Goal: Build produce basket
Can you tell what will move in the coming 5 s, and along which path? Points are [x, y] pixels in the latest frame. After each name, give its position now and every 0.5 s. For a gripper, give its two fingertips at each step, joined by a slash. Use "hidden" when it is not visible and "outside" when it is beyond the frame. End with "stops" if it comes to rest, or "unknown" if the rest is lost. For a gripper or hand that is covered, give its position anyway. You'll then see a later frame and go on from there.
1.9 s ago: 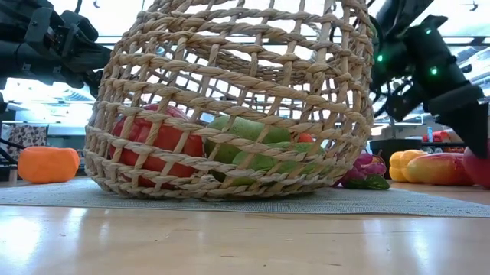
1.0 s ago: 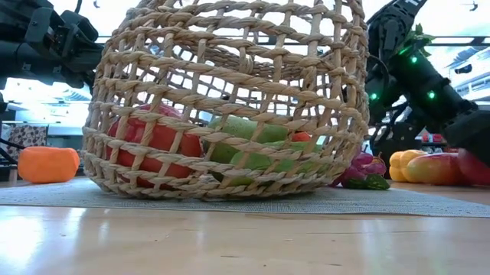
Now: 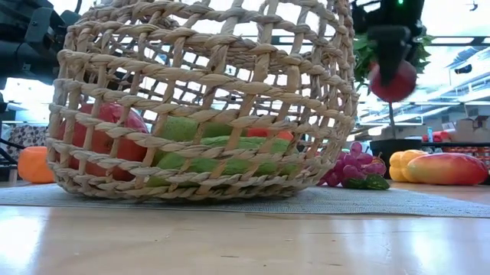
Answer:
dark red pomegranate: [393, 80] [327, 20] hidden hidden hidden hidden hidden [214, 8] [215, 26] [242, 91] hidden
robot's right gripper: [385, 86]/[397, 80] [320, 8]/[335, 29] outside outside outside outside outside outside [206, 3]/[223, 43] outside/[229, 24] outside

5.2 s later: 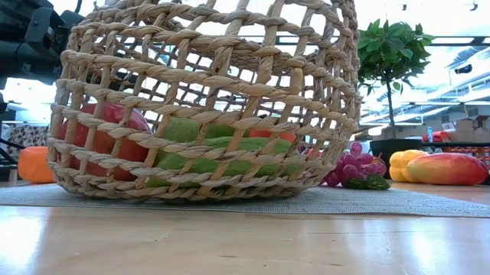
red apple: [309, 163] [309, 163] [309, 163] [309, 163] [309, 163] [309, 163] [308, 162] [304, 138] [295, 79] [286, 19] hidden
robot's right gripper: outside [352, 1]/[344, 32] [350, 72]/[353, 87] [314, 89]/[322, 99] [299, 121]/[315, 125] [293, 141]/[313, 140] [296, 167]/[316, 164] [297, 166]/[313, 165] [289, 131]/[305, 135] [272, 6]/[283, 27] outside

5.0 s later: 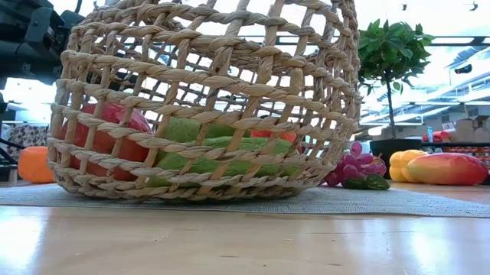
red-yellow mango: [447, 169] [447, 169] [447, 169] [447, 169] [447, 169] [447, 169] [447, 169] [447, 169] [447, 169] [438, 162] [424, 152]
robot's right gripper: outside outside outside outside [214, 21]/[214, 17] outside outside [396, 67]/[393, 82] [419, 139]/[426, 138] [440, 160]/[437, 151] [456, 179]/[446, 166]

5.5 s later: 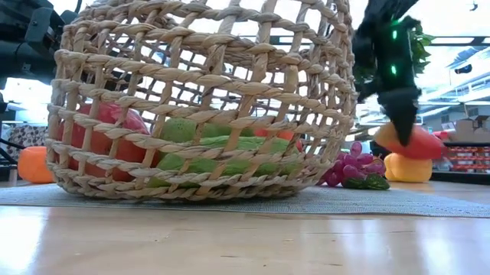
red-yellow mango: [410, 141] hidden hidden hidden hidden hidden [236, 12] [224, 34] [212, 57] [227, 79] [248, 101]
robot's right gripper: [407, 148]/[408, 142] [317, 29]/[328, 43] outside outside outside outside [249, 3]/outside outside [214, 57]/[214, 43] [209, 60]/[215, 75] outside

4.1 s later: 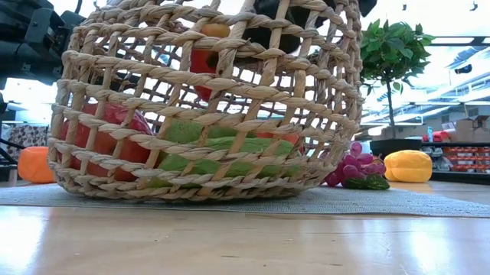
red-yellow mango: [210, 61] [231, 83] [253, 105] [261, 114] stops
robot's right gripper: [212, 60]/[212, 55] [205, 54]/[213, 71] outside outside outside outside outside outside outside [423, 103]/[447, 101] [402, 133]/[429, 131]

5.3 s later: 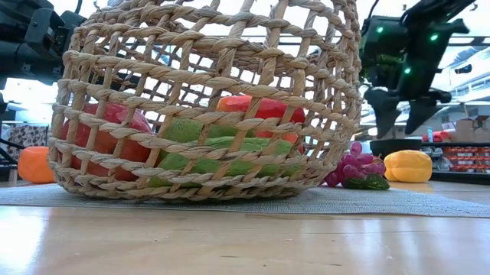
yellow bell pepper: [408, 166] [405, 164] [402, 163] [396, 163] [391, 165] [390, 166] [389, 166] [367, 140] hidden hidden hidden
robot's right gripper: [379, 138]/[407, 135] [386, 161]/[416, 154] [382, 169]/[411, 162] [375, 158]/[401, 157] [346, 98]/[369, 109] [359, 120]/[375, 126] [378, 167]/[395, 168] [376, 169]/[389, 170] [307, 52]/[322, 67] outside outside

